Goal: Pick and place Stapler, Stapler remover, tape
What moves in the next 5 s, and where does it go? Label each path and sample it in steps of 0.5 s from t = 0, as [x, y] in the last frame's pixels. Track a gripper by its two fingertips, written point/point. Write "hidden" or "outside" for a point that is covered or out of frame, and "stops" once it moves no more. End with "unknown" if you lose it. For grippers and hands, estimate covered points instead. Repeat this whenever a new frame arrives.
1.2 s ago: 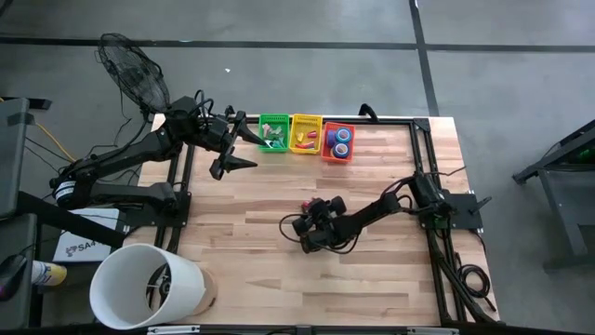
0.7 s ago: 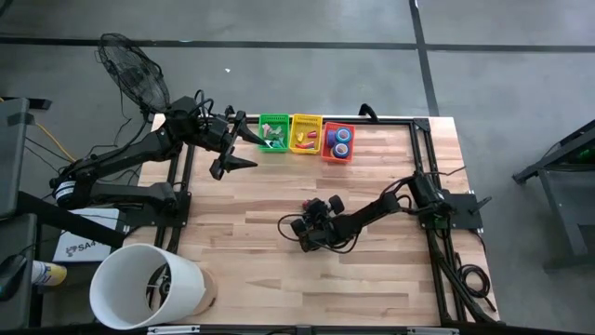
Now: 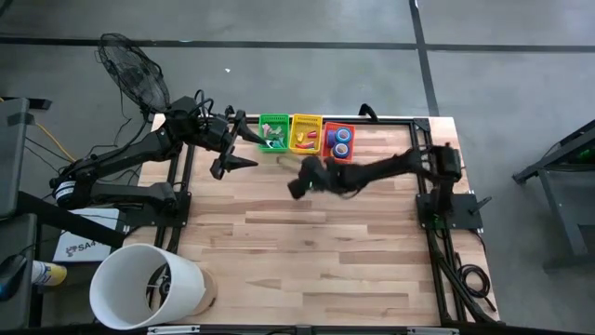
robot's left gripper: [266, 144]/[258, 164] [267, 132]/[263, 152] [267, 126]/[266, 146] [267, 126]/[266, 145] [267, 130]/[264, 150] [250, 143]/[242, 165] [214, 148]/[211, 171] [203, 157]/[203, 179] [208, 157]/[209, 178] [227, 161]/[228, 180] [235, 171]/[237, 188]
robot's right gripper: [299, 176]/[302, 175] [307, 144]/[308, 142] [309, 132]/[310, 129] [307, 132]/[308, 129] [308, 131]/[313, 124] [311, 131]/[317, 125] [337, 173]/[340, 165] [364, 181]/[362, 172] [374, 180]/[372, 170] stops

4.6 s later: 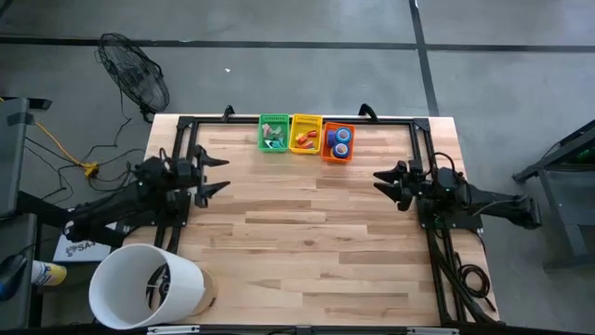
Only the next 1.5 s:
robot's left gripper: [229, 163]/[230, 182] [236, 173]/[237, 191] [239, 180]/[239, 199] [239, 181]/[239, 199]

